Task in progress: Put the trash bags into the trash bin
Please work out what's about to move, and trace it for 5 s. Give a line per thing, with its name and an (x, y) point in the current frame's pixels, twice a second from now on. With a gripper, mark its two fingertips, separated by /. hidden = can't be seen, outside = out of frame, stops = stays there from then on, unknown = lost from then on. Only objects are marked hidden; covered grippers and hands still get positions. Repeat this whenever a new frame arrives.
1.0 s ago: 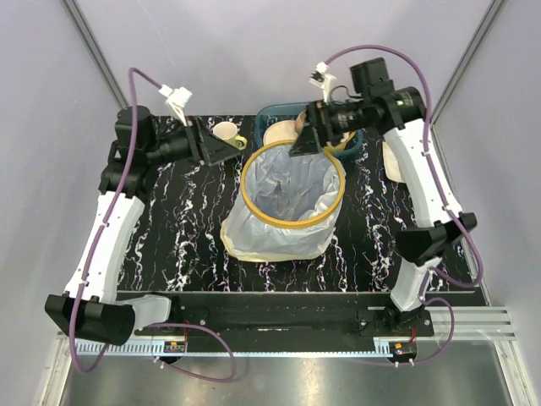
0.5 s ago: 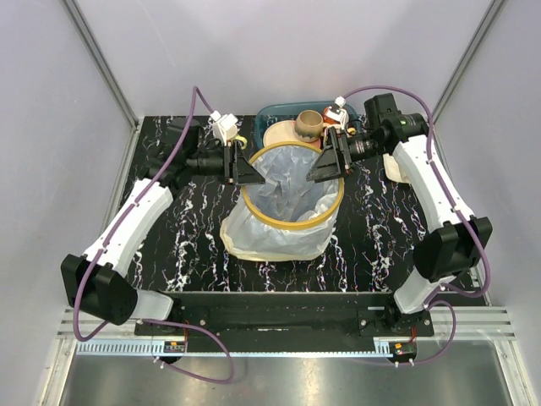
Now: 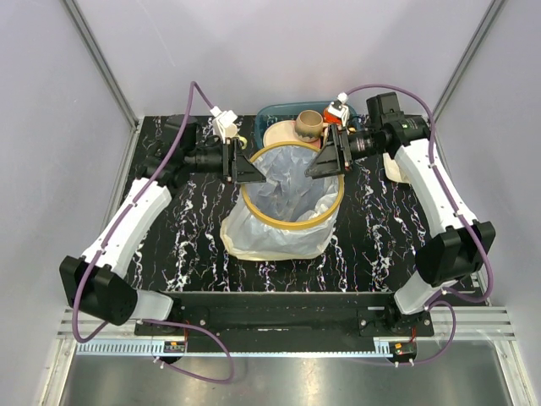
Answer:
robot's left gripper: (260, 176)/(266, 178) (299, 208)/(298, 222) (303, 214)/(305, 225) (300, 210)/(303, 220) (315, 222)/(321, 227) (314, 231)/(320, 231) (327, 205)/(336, 208) (328, 213)/(338, 214) (274, 157)/(280, 161) (260, 173)/(266, 171) (256, 168)/(265, 168)
robot's right gripper: (306, 174)/(312, 177) (278, 134)/(284, 141) (268, 127)/(273, 141) (267, 134)/(273, 149) (267, 133)/(272, 148) (267, 132)/(272, 148) (266, 128)/(270, 143) (266, 134)/(270, 150) (277, 125)/(282, 137) (301, 160)/(306, 171) (302, 156)/(305, 166)

